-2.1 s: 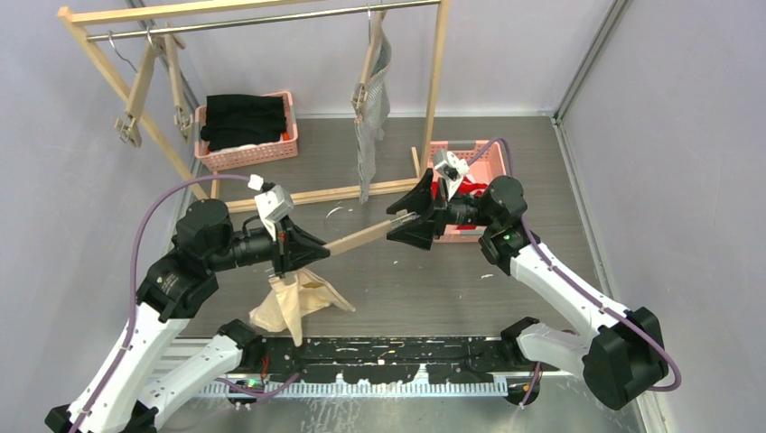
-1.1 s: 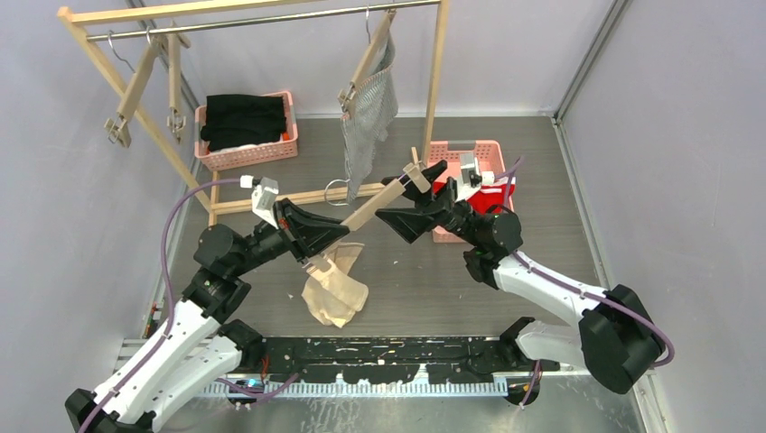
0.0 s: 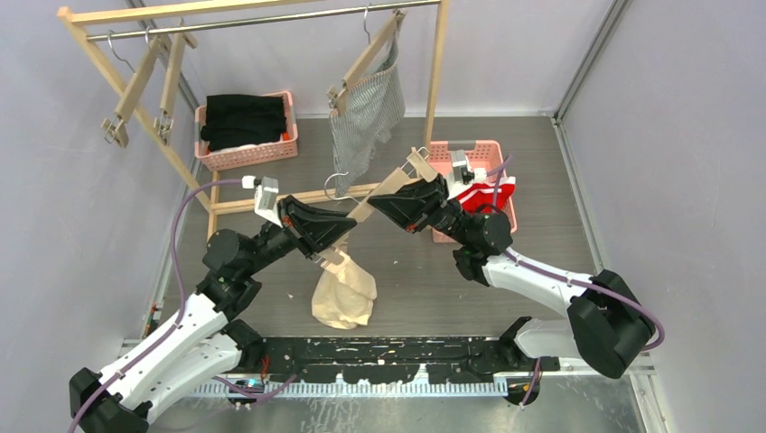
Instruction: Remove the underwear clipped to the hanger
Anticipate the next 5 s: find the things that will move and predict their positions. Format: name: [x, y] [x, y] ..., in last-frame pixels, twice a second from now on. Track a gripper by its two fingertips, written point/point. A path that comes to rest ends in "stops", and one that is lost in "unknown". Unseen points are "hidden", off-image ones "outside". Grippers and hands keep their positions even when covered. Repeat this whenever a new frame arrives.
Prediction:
beige underwear: [343, 291] [345, 288] [350, 284] [355, 285] [360, 285] [360, 285] [360, 285] [360, 285] [360, 285] [360, 285] [377, 258]
wooden clip hanger: [373, 201] [371, 204] [381, 203] [384, 203] [384, 202] [382, 205] [341, 203] [288, 200] [237, 198] [221, 203] [236, 166]
robot's left gripper: [354, 216]/[355, 218] [349, 216]/[354, 228] [328, 221]/[342, 240] [345, 230]/[348, 234] [337, 221]/[350, 241] [344, 217]/[353, 233] [353, 233]/[353, 235] [311, 220]/[313, 222] [224, 240]/[227, 240] [211, 239]/[215, 239] [245, 194]/[248, 195]
robot's right gripper: [370, 193]/[370, 192] [368, 197]/[369, 193] [378, 197]/[379, 193] [382, 195]/[382, 191] [382, 196]/[382, 191] [379, 201]/[379, 197] [378, 203]/[378, 198] [371, 215]/[379, 193] [353, 286]/[369, 261] [362, 301]/[379, 277] [375, 283]/[375, 283]

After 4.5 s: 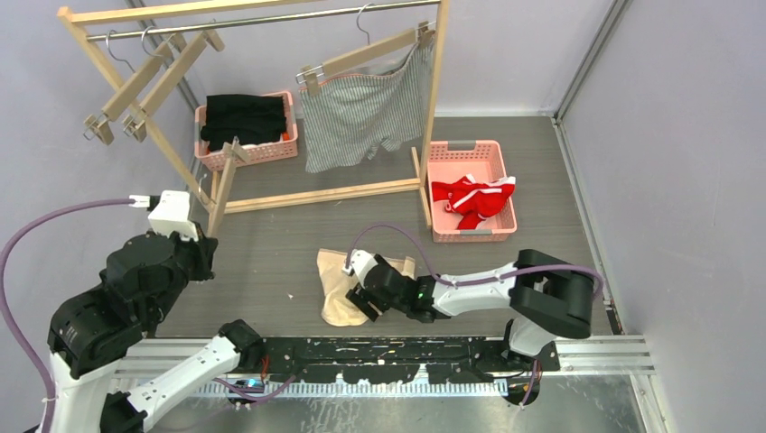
beige underwear: [360, 285] [379, 256] [404, 223] [452, 181] [452, 181] [454, 184] [454, 184] [454, 185] [454, 186] [455, 189] [456, 192]
wooden clip hanger: [220, 203] [237, 163] [250, 123] [241, 97] [238, 84] [224, 71] [213, 64] [211, 63] [213, 64] [211, 69] [209, 70]
robot's left gripper: [212, 238]/[215, 238] [245, 189]/[249, 189] [238, 152]/[241, 153] [228, 124]/[231, 125] [227, 111]/[230, 112] [209, 99]/[213, 99] [201, 89]/[205, 90] [204, 88]/[207, 88] [193, 94]/[212, 94] [146, 90]/[178, 90] [180, 73]/[206, 77]
robot's right gripper: [362, 302]/[378, 279] [376, 279]/[377, 278] [427, 211]/[428, 210] [480, 160]/[481, 160] [467, 171]/[469, 171] [463, 186]/[464, 186] [463, 187]/[464, 187] [463, 188]/[465, 188] [459, 187]/[469, 188] [458, 186]/[470, 187] [463, 178]/[476, 179]

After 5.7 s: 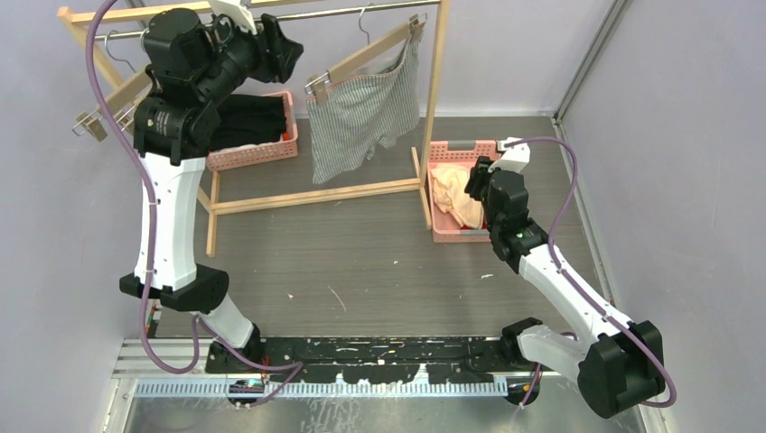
grey striped underwear: [363, 111] [363, 111] [363, 111] [371, 104] [372, 104] [364, 105] [354, 103] [363, 101] [353, 103] [352, 103] [338, 122]
wooden clip hanger: [366, 55] [366, 55] [366, 55] [370, 54] [371, 53] [367, 54] [358, 50] [359, 48] [354, 53] [343, 53] [328, 75]
robot's left gripper: [277, 38]/[302, 46] [313, 46]/[336, 56] [314, 48]/[338, 58] [319, 54]/[342, 63] [328, 58]/[350, 67] [333, 58]/[350, 65] [339, 59]/[343, 61] [343, 57]/[346, 59] [340, 61]/[344, 62] [329, 59]/[333, 61] [314, 84]/[318, 86]
robot's right gripper: [474, 169]/[489, 171] [472, 176]/[487, 178] [471, 177]/[486, 179] [469, 177]/[483, 179] [466, 178]/[480, 179] [461, 180]/[476, 180] stops

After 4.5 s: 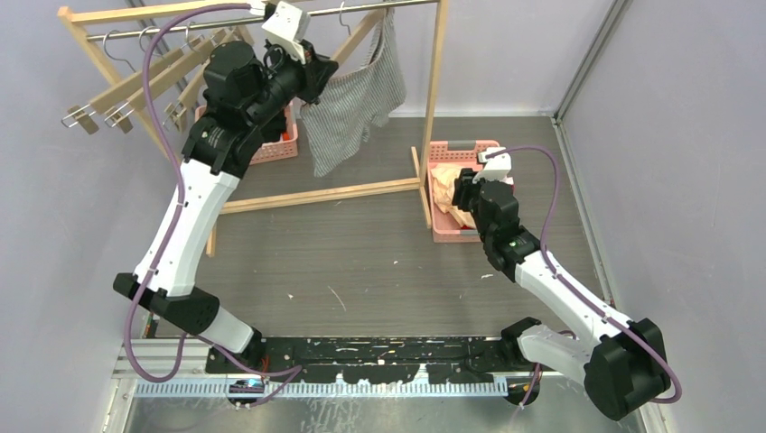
grey striped underwear: [352, 103] [338, 122] [315, 200] [325, 245] [348, 257] [362, 250] [368, 253] [323, 279] [335, 277] [343, 273] [343, 272]
wooden clip hanger: [343, 53] [328, 75] [307, 157] [323, 211] [345, 221] [359, 216] [361, 216] [362, 215] [364, 204] [367, 193] [369, 188]
robot's left gripper: [330, 60]/[333, 61] [314, 84]/[318, 85] [288, 169]/[291, 171] [299, 226]/[302, 228] [322, 229]/[324, 232] [332, 223]/[334, 226] [334, 225]/[335, 227] [334, 225]/[335, 228] [336, 215]/[337, 217] [338, 203]/[339, 205] [341, 206]/[341, 208]
robot's right gripper: [456, 180]/[471, 179] [456, 180]/[470, 179] [448, 183]/[466, 182] [409, 180]/[432, 168] [418, 179]/[422, 158] [416, 197]/[417, 169] [411, 199]/[412, 173] [410, 196]/[411, 179] [408, 198]/[413, 167] [397, 194]/[401, 164] [388, 184]/[389, 151]

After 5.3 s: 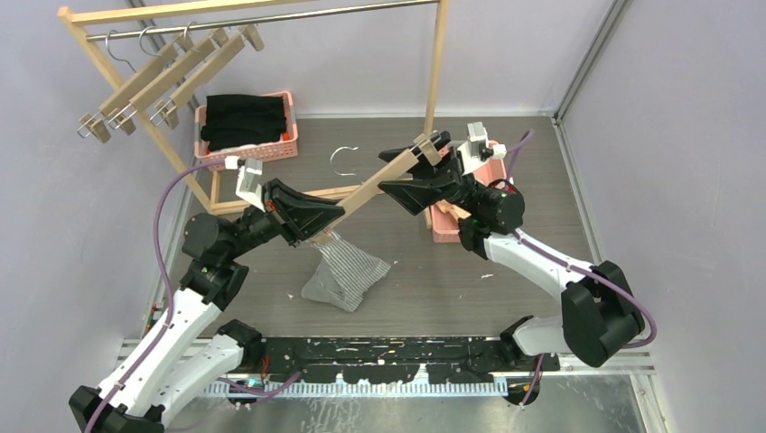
grey striped underwear: [345, 273] [346, 268] [346, 266] [353, 256] [361, 261] [367, 276] stops
wooden clip hanger: [370, 189] [372, 185] [370, 185] [373, 184] [376, 184] [377, 184] [378, 185] [377, 186] [372, 177] [331, 156] [309, 175]
robot's left gripper: [341, 204]/[342, 206] [343, 201]/[343, 204] [341, 195]/[345, 205] [327, 198]/[340, 219] [343, 207]/[347, 213] [336, 201]/[345, 219] [342, 193]/[349, 208] [350, 199]/[353, 205] [348, 203]/[349, 205] [305, 186]/[307, 188] [291, 198]/[294, 199]
robot's right gripper: [380, 181]/[380, 153] [377, 170]/[377, 165] [375, 174]/[375, 169] [381, 171]/[381, 166] [382, 171]/[383, 165] [384, 170]/[384, 165] [384, 172]/[385, 166] [382, 174]/[383, 168] [379, 184]/[383, 160] [366, 210]/[379, 186] [366, 277]/[381, 255]

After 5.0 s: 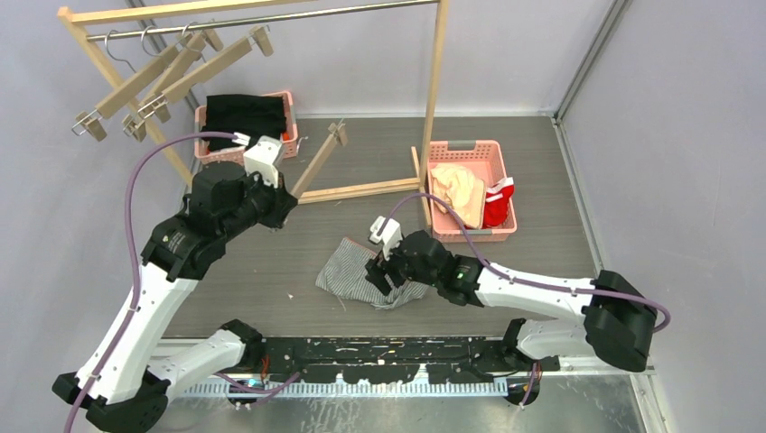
grey striped underwear: [367, 276] [364, 278] [366, 263] [398, 206] [455, 173] [459, 179] [464, 185] [466, 188] stops
wooden clip hanger: [309, 175] [308, 173] [304, 157] [294, 107] [294, 92] [280, 71] [271, 60] [267, 59] [265, 61] [264, 66] [262, 68]
robot's left gripper: [291, 198]/[294, 199] [289, 195]/[291, 196] [293, 180]/[295, 181] [283, 128]/[286, 128] [283, 115]/[285, 116] [262, 92]/[266, 93] [260, 85]/[263, 85] [255, 80]/[258, 81] [254, 80]/[261, 81] [239, 79]/[255, 82] [207, 101]/[234, 106]
robot's right gripper: [366, 277]/[381, 255] [367, 293]/[380, 276] [371, 275]/[372, 275] [430, 180]/[431, 180] [472, 156]/[472, 156] [482, 163]/[483, 163] [493, 179]/[494, 179] [493, 188]/[494, 188] [479, 191]/[497, 195] [480, 185]/[500, 189] [486, 170]/[508, 175]

